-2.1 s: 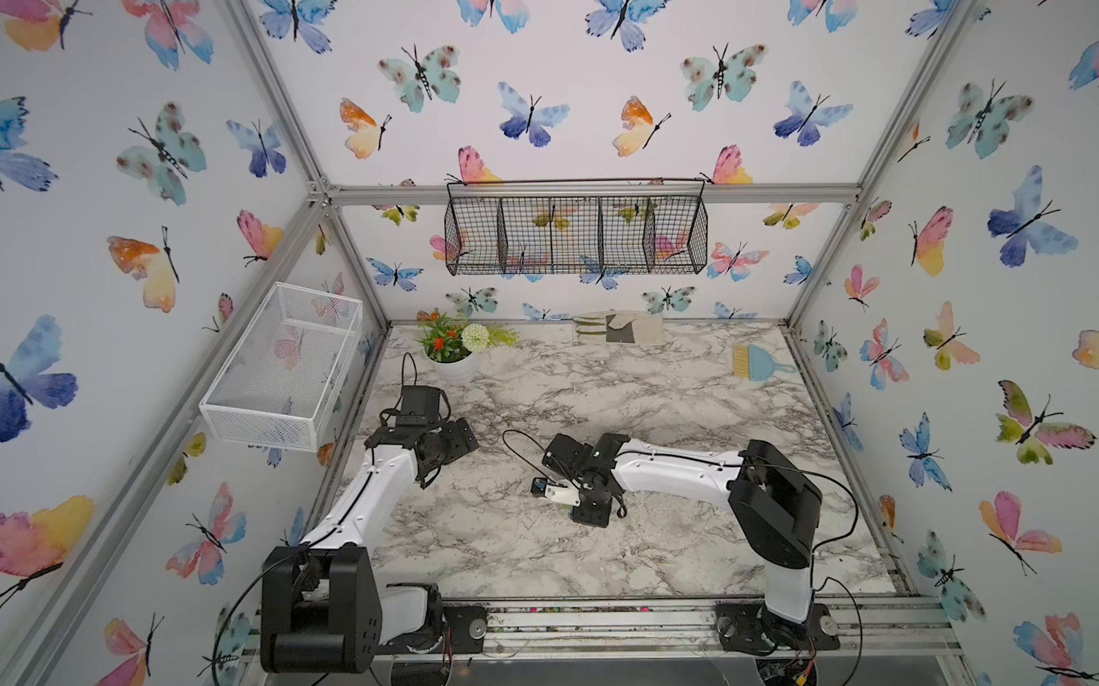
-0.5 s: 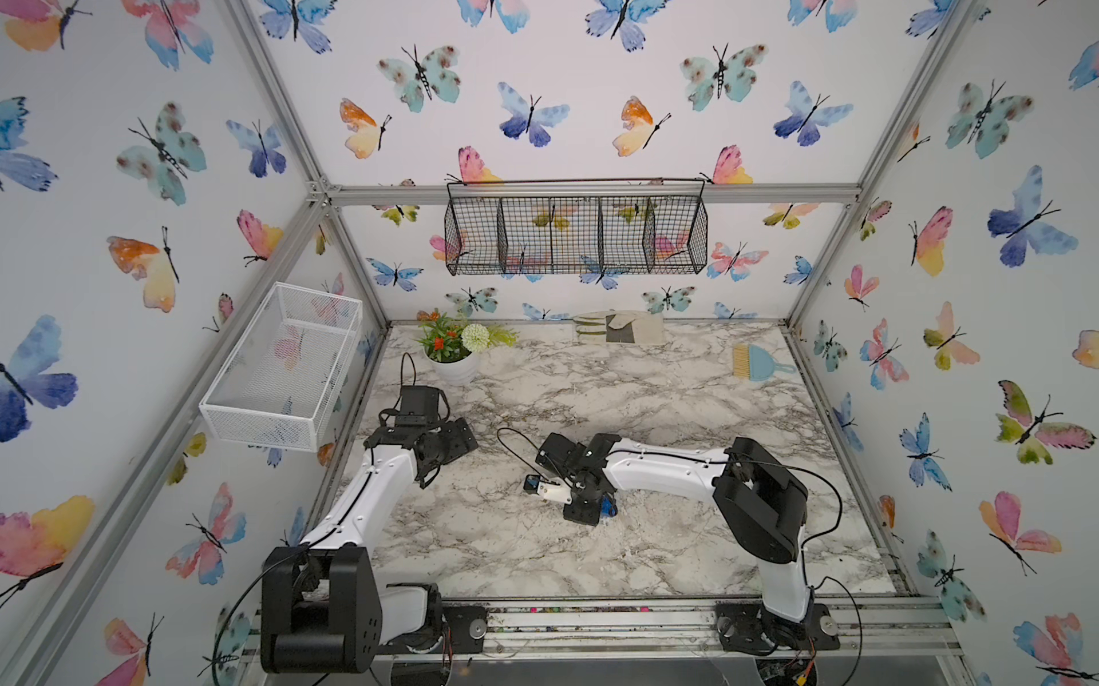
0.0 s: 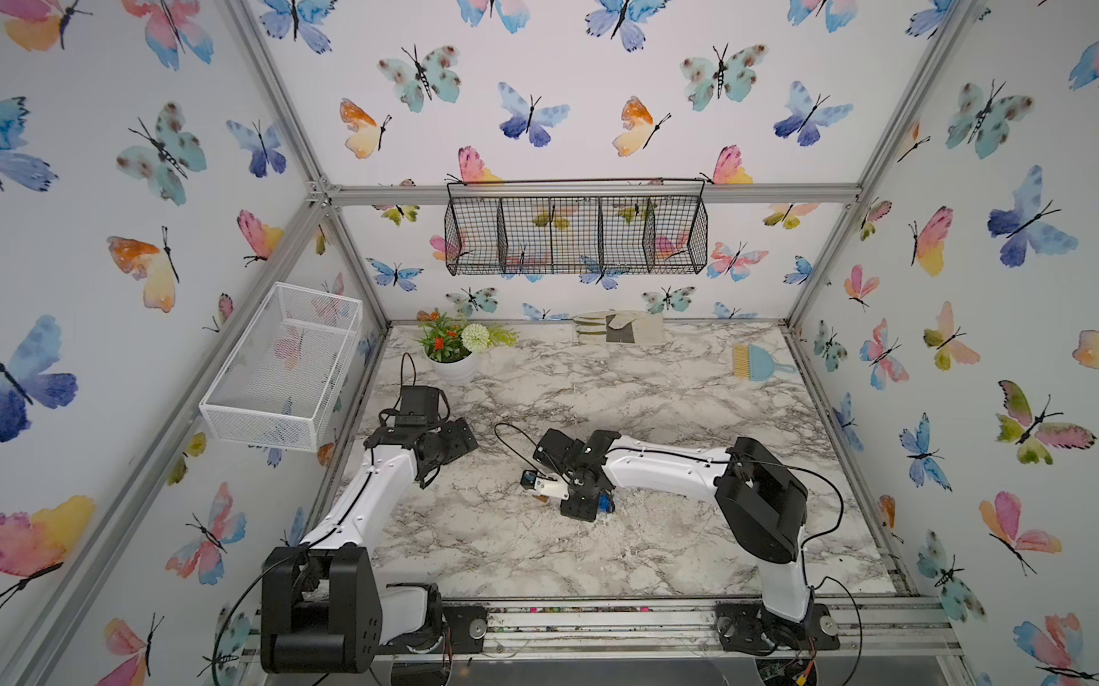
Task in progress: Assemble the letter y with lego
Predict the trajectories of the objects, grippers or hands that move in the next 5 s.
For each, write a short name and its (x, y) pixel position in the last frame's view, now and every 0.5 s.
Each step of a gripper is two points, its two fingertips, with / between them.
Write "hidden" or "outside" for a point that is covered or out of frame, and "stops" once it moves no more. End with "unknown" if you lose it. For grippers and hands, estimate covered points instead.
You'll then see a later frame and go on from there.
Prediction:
orange lego brick: hidden (543, 492) (543, 492) hidden hidden hidden (563, 527) (563, 527) (563, 527) hidden hidden
blue, pink and green lego assembly: (586, 494) (591, 466) (637, 436) (637, 436) (637, 438) (637, 441) (628, 452) (610, 475) (589, 504) (582, 511) (580, 509)
left gripper: (477, 446)/(464, 420) (512, 466)/(503, 439) (541, 497)/(548, 477) (541, 499)/(548, 485) (552, 508)/(559, 494) (561, 526)/(564, 511) (566, 523)/(567, 502) (528, 493)/(523, 468) (469, 456)/(455, 429) stops
right gripper: (577, 506)/(582, 489) (579, 480)/(587, 463) (623, 449)/(634, 434) (623, 449)/(634, 434) (623, 452)/(634, 436) (623, 454)/(634, 438) (615, 464)/(625, 448) (598, 488)/(604, 472) (577, 518)/(580, 501) (574, 525)/(575, 508) (571, 523)/(573, 506)

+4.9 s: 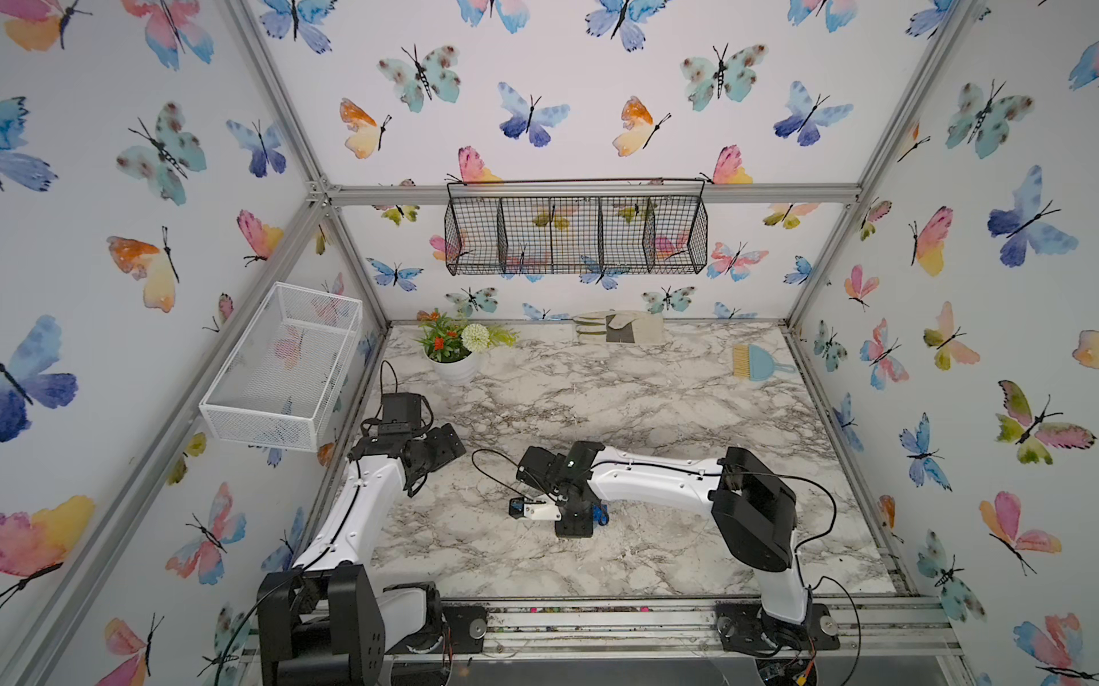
blue, pink and green lego assembly: (580, 509) (577, 509) (575, 509) (589, 495) (596, 495) (594, 497) (594, 492) (596, 484) (596, 478) stops
right gripper: (572, 523)/(574, 506) (570, 523)/(572, 506) (569, 523)/(570, 506) (572, 508)/(578, 492) (576, 510)/(583, 493) (574, 513)/(580, 496) (574, 508)/(580, 490) (575, 494)/(582, 478) (592, 482)/(587, 467) (609, 486)/(595, 471) (616, 498)/(602, 482)

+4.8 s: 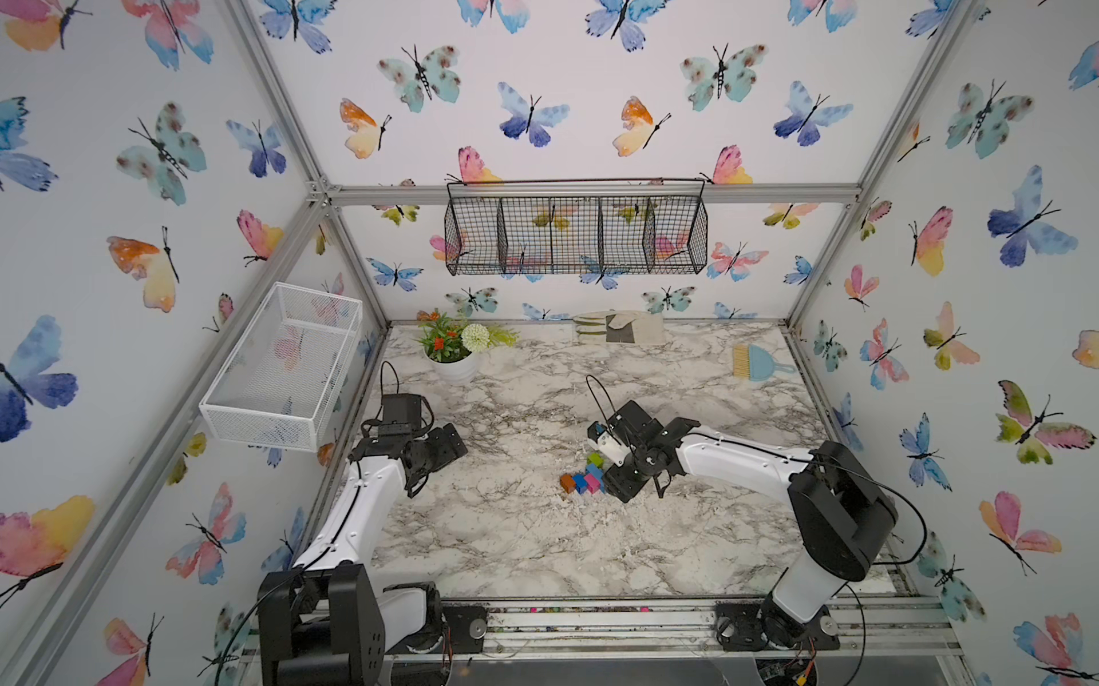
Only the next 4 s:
left gripper: (465, 453)/(450, 424) (465, 453)/(450, 424) (465, 453)/(450, 424) (467, 452)/(452, 423) (470, 450)/(455, 421) (495, 432)/(481, 403) (468, 430)/(416, 428) (452, 417)/(405, 425) (453, 418)/(405, 424)
right gripper: (618, 499)/(603, 482) (614, 496)/(601, 480) (610, 483)/(597, 462) (609, 479)/(595, 456) (614, 475)/(602, 450) (709, 442)/(716, 412) (710, 453)/(718, 420) (705, 456)/(712, 422) (704, 449)/(709, 413)

